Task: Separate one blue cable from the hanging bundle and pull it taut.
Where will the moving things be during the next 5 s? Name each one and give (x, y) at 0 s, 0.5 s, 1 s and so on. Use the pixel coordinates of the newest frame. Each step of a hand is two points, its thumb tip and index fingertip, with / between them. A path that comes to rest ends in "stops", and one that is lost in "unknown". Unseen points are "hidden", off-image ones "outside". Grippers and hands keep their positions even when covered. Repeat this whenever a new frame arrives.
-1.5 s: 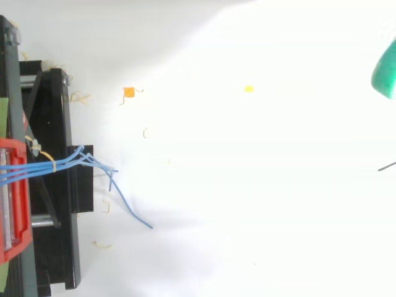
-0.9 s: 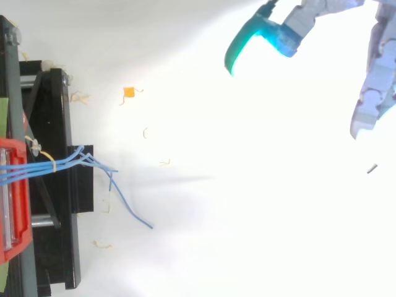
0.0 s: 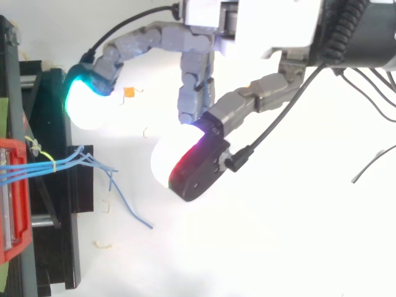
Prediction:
blue cable: (62, 162) (62, 165) (62, 168) (62, 171) (63, 173) (64, 174) (64, 176) (64, 175) (67, 175) (68, 174) (72, 178)
long blue cable: (87, 163) (87, 167) (87, 170) (88, 174) (90, 177) (91, 181) (93, 184) (93, 183) (93, 183) (94, 181) (98, 186)
blue cable: (64, 166) (64, 170) (64, 173) (64, 177) (65, 179) (66, 181) (67, 183) (67, 183) (67, 183) (67, 182) (71, 187)
yellow rubber band tie: (49, 157) (51, 160) (53, 164) (54, 167) (56, 166) (58, 165) (59, 163) (59, 163) (59, 163) (59, 161) (62, 176)
robot hand: (163, 181)/(84, 123) (150, 197)/(75, 143) (136, 213)/(67, 163) (123, 229)/(58, 183) (117, 224)/(68, 190) (112, 219)/(77, 196) (106, 214)/(87, 203) (97, 197)/(89, 204) (100, 209)/(89, 205) (100, 205)/(92, 208) (109, 209)/(104, 212)

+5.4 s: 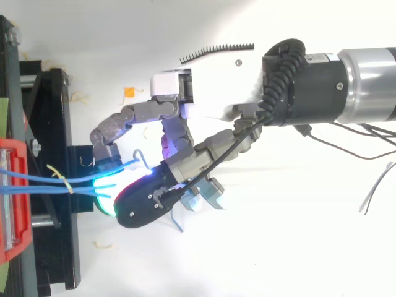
blue cable: (77, 180) (75, 181) (72, 174) (74, 168) (72, 168) (73, 168) (71, 167) (74, 166) (75, 163) (74, 160) (75, 154)
long blue cable: (100, 187) (100, 189) (101, 179) (102, 171) (95, 174) (95, 173) (93, 172) (93, 171) (93, 169) (93, 166) (92, 165)
blue cable: (73, 191) (73, 192) (73, 185) (72, 182) (70, 180) (69, 179) (68, 179) (68, 177) (68, 175) (67, 173) (67, 171)
yellow rubber band tie: (62, 178) (63, 179) (62, 171) (65, 167) (64, 166) (64, 166) (63, 165) (63, 164) stops
robot hand: (115, 209)/(110, 212) (115, 213)/(110, 213) (111, 203)/(109, 198) (121, 204)/(109, 186) (100, 182)/(108, 185) (106, 191)/(109, 185) (93, 167)/(109, 183) (93, 172)/(103, 177) (95, 179)/(99, 172) (98, 180)/(97, 166) (105, 188)/(101, 158)

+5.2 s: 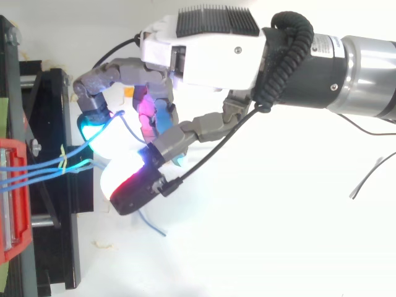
blue cable: (75, 152) (73, 156) (74, 145) (73, 145) (72, 132) (69, 105) (67, 103) (70, 102) (77, 114) (89, 123) (100, 124)
robot hand: (108, 194)/(105, 156) (84, 157)/(98, 153) (97, 160)/(97, 140) (85, 149)/(98, 137) (87, 144)/(92, 123) (80, 141)/(90, 108) (75, 129)/(90, 102) (102, 133)/(94, 103) (118, 133)/(108, 110) (139, 122)/(128, 107) (149, 117)/(139, 103)

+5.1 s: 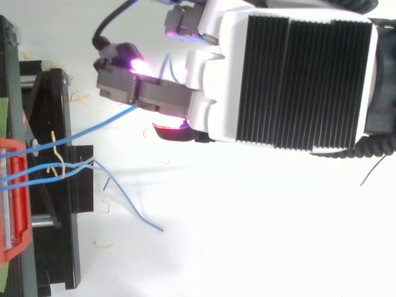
blue cable: (102, 124) (110, 148) (119, 168) (123, 183) (124, 185) (124, 183) (123, 179) (125, 185) (130, 192) stops
robot hand: (151, 116)/(141, 103) (190, 153)/(174, 138) (205, 180)/(190, 162) (215, 191)/(204, 176) (215, 198)/(207, 175) (211, 203)/(207, 173) (211, 194)/(207, 176) (214, 207)/(209, 190) (218, 221)/(213, 202) (221, 218)/(217, 201) (223, 219)/(219, 202)

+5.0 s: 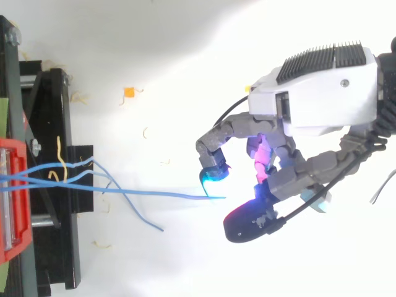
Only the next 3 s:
blue cable: (130, 192) (123, 205) (113, 209) (103, 210) stops
robot hand: (223, 219)/(219, 202) (213, 223)/(208, 204) (197, 231)/(191, 210) (179, 240)/(172, 218) stops

